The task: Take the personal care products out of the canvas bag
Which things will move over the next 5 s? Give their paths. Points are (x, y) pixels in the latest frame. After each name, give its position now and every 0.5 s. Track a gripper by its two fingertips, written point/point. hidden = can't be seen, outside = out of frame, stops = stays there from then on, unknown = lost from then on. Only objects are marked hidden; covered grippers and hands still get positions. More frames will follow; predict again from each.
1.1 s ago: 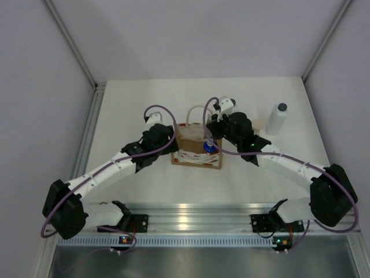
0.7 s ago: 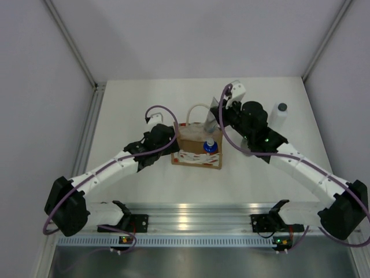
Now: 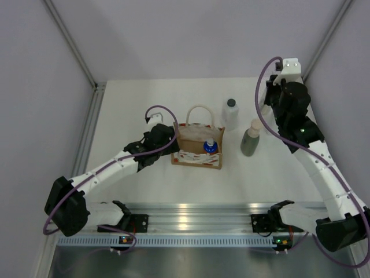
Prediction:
silver squeeze tube: (267, 103) (276, 126) (271, 136) (272, 137) hidden (272, 137) stops
orange bottle with blue top: (210, 150) (210, 150) (210, 150) (210, 150) (210, 150) (210, 150) (210, 150) (210, 150) (210, 150) hidden (206, 141)
right gripper: (267, 96)/(271, 94) (278, 118)/(282, 117) (272, 126)/(276, 126) (256, 130)/(267, 123) (224, 134)/(231, 120) (203, 145)/(217, 141) (203, 149)/(218, 145) (202, 151)/(217, 148) (202, 152)/(217, 149) (204, 152)/(216, 149) (201, 142)/(213, 139)

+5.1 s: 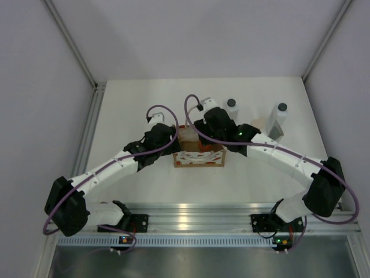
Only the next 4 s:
orange bottle with blue top: (206, 141) (206, 128) (230, 133) (245, 158) (245, 170) (243, 173) stops
left gripper: (175, 144)/(179, 147) (155, 128)/(173, 123) (145, 122)/(169, 119) (123, 122)/(151, 118) (110, 129)/(143, 124) (105, 137)/(141, 132) (98, 138)/(134, 131) (88, 138)/(122, 131) (84, 137)/(119, 130)
right gripper: (201, 139)/(213, 136) (204, 126)/(215, 122) (229, 130)/(241, 128) (241, 155)/(253, 153) (239, 167)/(255, 164) (235, 170)/(255, 167) (243, 163)/(264, 161) (267, 159)/(287, 159) (279, 164)/(298, 167)

